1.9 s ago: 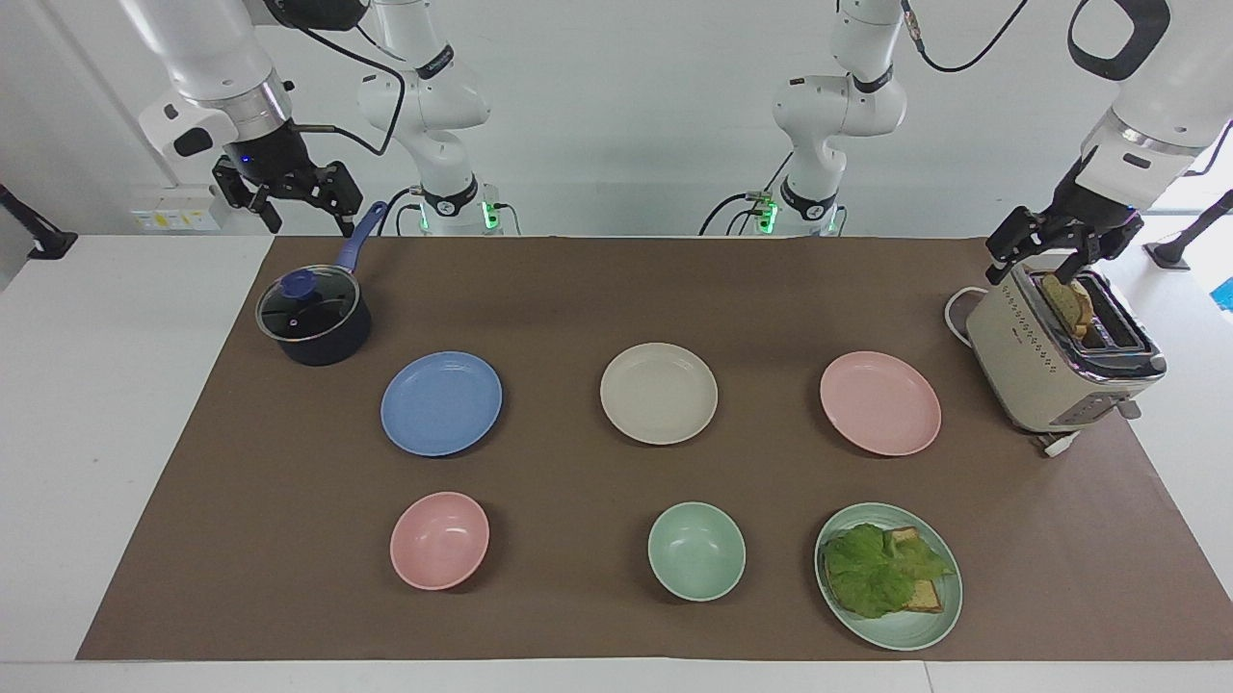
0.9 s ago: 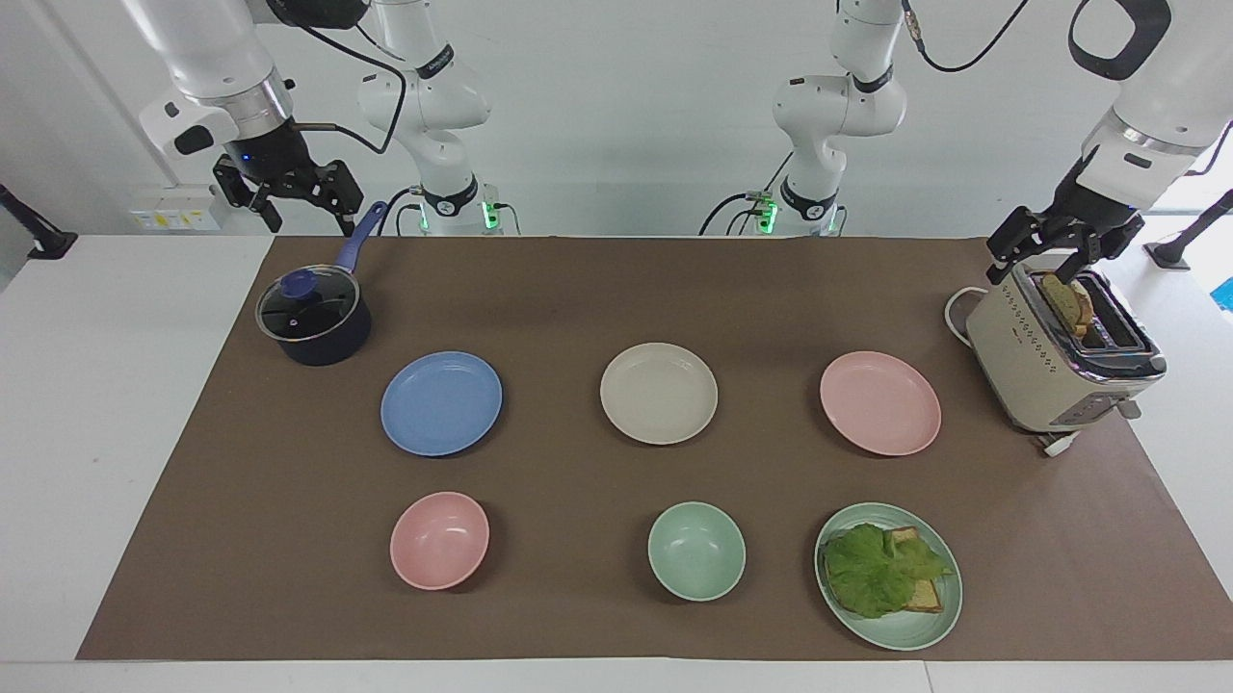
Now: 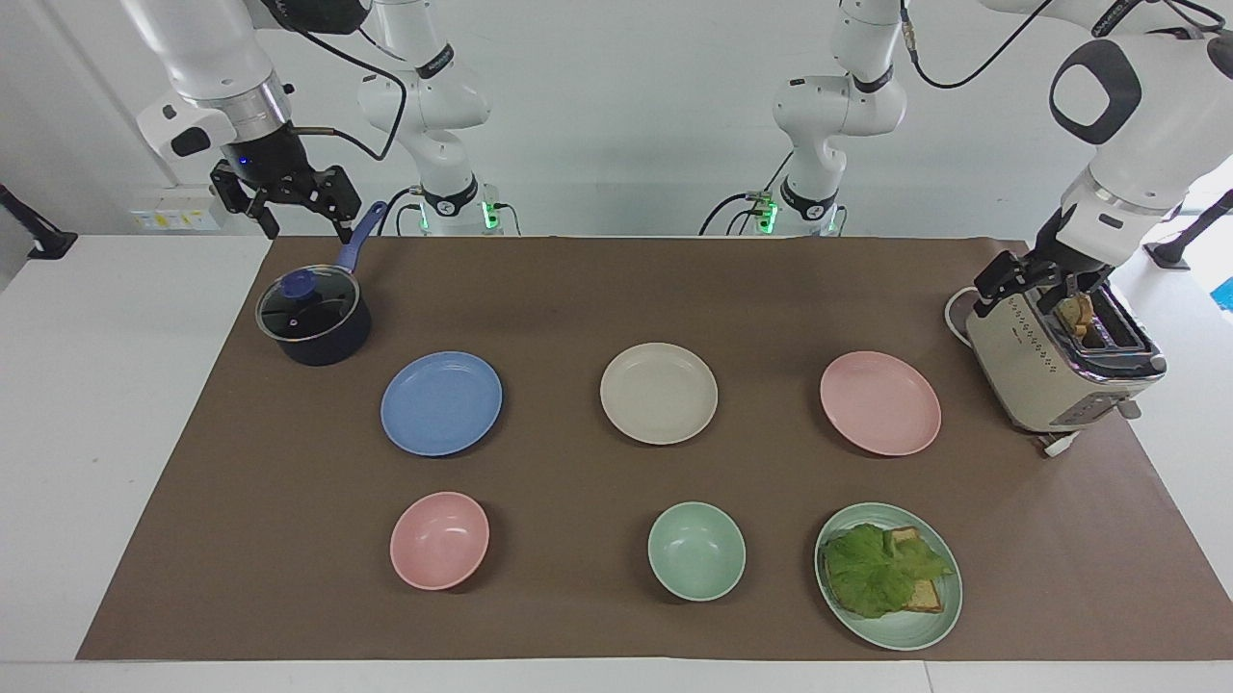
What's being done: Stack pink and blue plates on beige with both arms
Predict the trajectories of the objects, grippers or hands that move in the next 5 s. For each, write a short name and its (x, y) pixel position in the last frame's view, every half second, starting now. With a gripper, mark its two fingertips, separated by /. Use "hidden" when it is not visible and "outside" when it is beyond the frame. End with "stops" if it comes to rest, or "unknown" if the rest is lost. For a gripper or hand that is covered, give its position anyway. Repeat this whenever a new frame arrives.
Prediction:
pink plate: (880, 402) (880, 402) (880, 402) (880, 402) (880, 402) (877, 402) (871, 397) (858, 380) (820, 377) (713, 368) (663, 381)
robot's left gripper: (984, 311)/(1043, 308) (958, 355)/(1012, 349) (926, 393)/(975, 387) (910, 397)/(957, 391) (912, 397)/(945, 393) (926, 396)/(929, 395) (928, 386)/(930, 386) (920, 369)/(922, 369) (840, 361)/(842, 360) (761, 358)/(763, 358) (719, 371)/(721, 371)
robot's right gripper: (277, 234)/(345, 238) (277, 233)/(346, 237) (278, 233)/(346, 238) (278, 233)/(346, 237) (279, 231)/(347, 236) (279, 231)/(347, 236) (279, 231)/(347, 236) (280, 232)/(347, 236) (275, 233)/(342, 238) (277, 245)/(343, 250) (292, 301)/(356, 306)

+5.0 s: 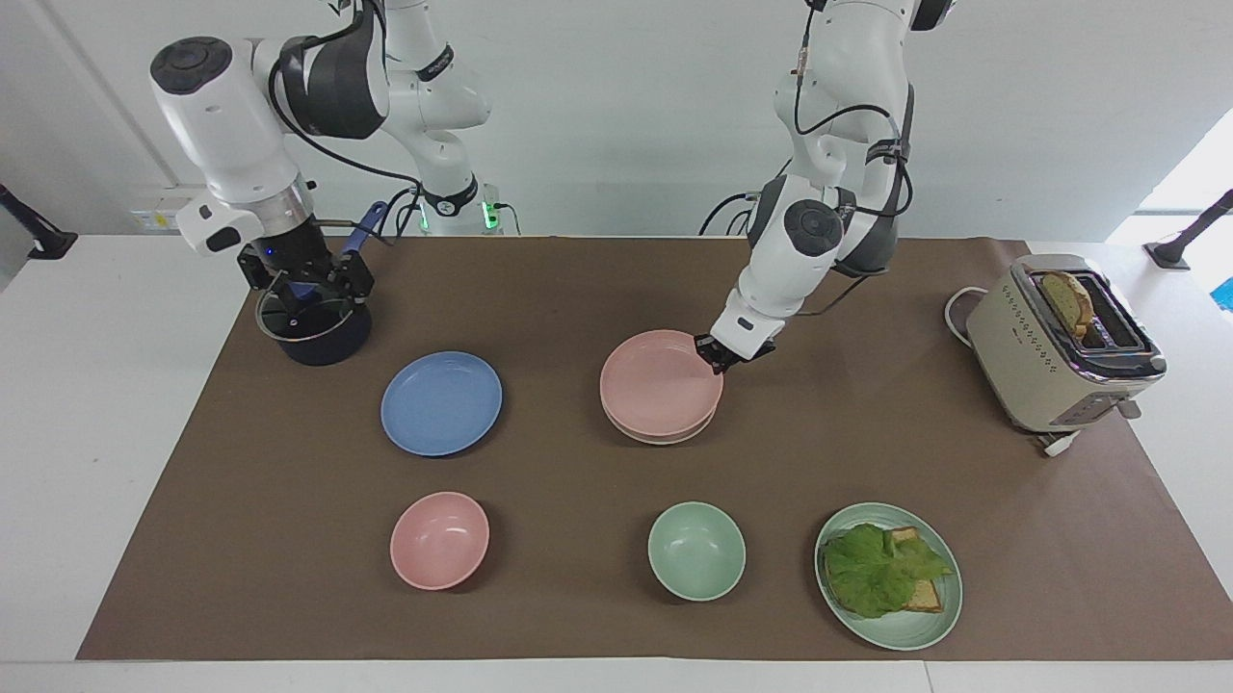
blue plate: (441, 402) (441, 402) (441, 402) (441, 402) (445, 402) (448, 397) (470, 375) (496, 371) (630, 371) (659, 383) (656, 387)
robot's left gripper: (718, 371)/(720, 371) (707, 371)/(720, 371) (698, 373)/(746, 369) (786, 386)/(838, 380) (887, 375)/(941, 366) (934, 347)/(992, 339) (963, 305)/(1025, 297) (970, 287)/(1032, 280) stops
robot's right gripper: (293, 304)/(357, 309) (324, 373)/(384, 374) (346, 391)/(401, 391) (366, 398)/(416, 399) (385, 402)/(403, 402) (387, 402)/(390, 402) (406, 372)/(409, 372) (471, 361)/(474, 360) (571, 366)/(573, 366) (598, 378)/(600, 378) (596, 384)/(598, 384)

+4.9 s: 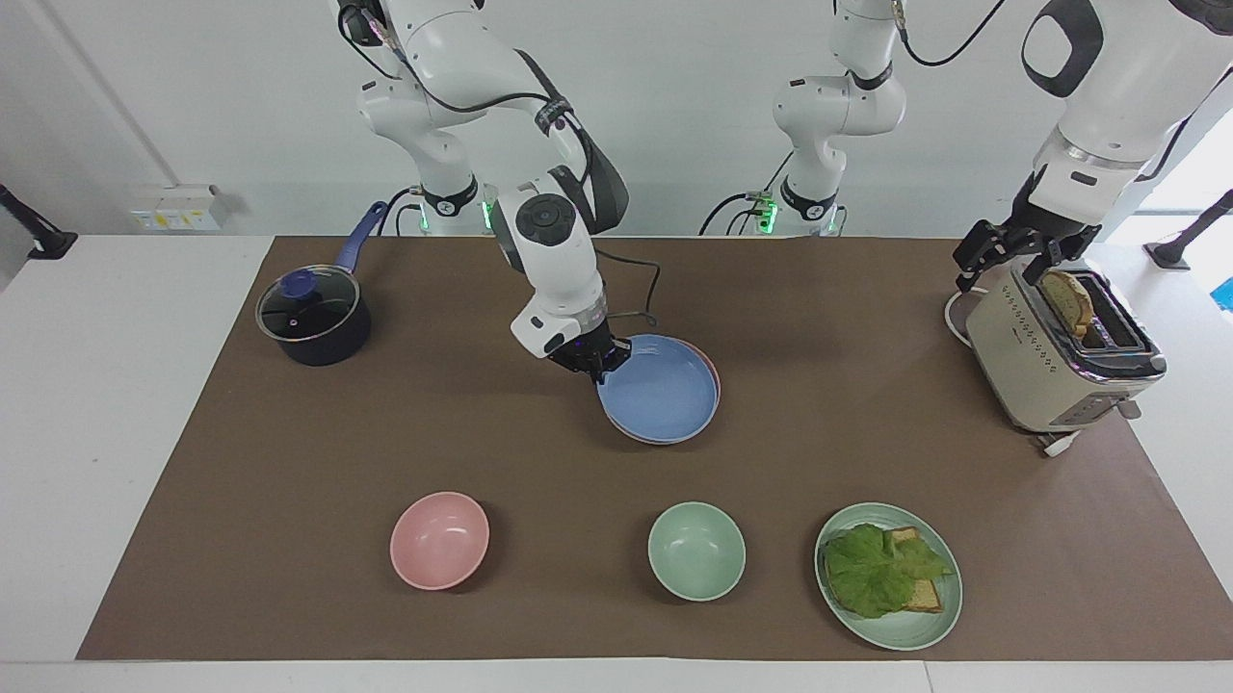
robot's right gripper: (596, 384)/(599, 384) (593, 383)/(596, 383) (597, 382)/(599, 382) (594, 382)/(603, 382) (568, 384)/(617, 384) (466, 376)/(524, 383) (418, 309)/(481, 319) (342, 252)/(409, 265) (267, 236)/(336, 245) (278, 230)/(346, 237) (279, 228)/(349, 231)

